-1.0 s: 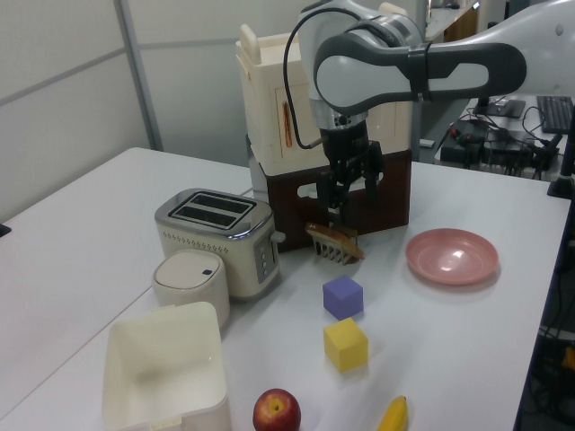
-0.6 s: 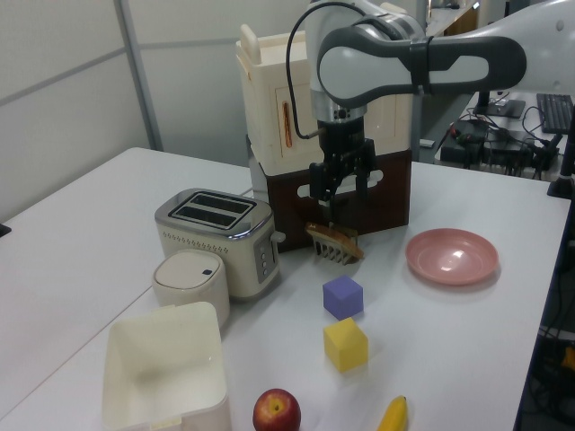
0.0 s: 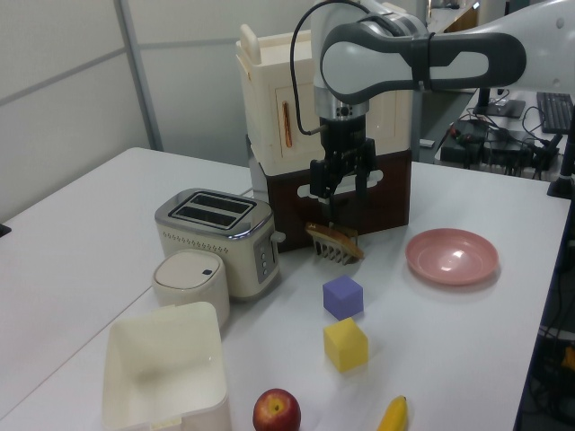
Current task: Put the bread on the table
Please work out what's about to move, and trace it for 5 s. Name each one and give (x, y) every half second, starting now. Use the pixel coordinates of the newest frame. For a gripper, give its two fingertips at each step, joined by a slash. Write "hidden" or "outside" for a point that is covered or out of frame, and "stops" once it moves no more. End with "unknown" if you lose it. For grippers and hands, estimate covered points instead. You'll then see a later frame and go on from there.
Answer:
orange-topped bread roll: hidden hidden hidden hidden hidden hidden hidden (313, 329) (312, 350) (261, 371) (254, 370)
gripper: (360, 197)/(330, 215) (334, 235)/(307, 258) (300, 323)/(273, 361) outside outside outside outside (294, 350)/(291, 356) (333, 288)/(315, 316) (354, 221)/(329, 247) (369, 188)/(340, 207)

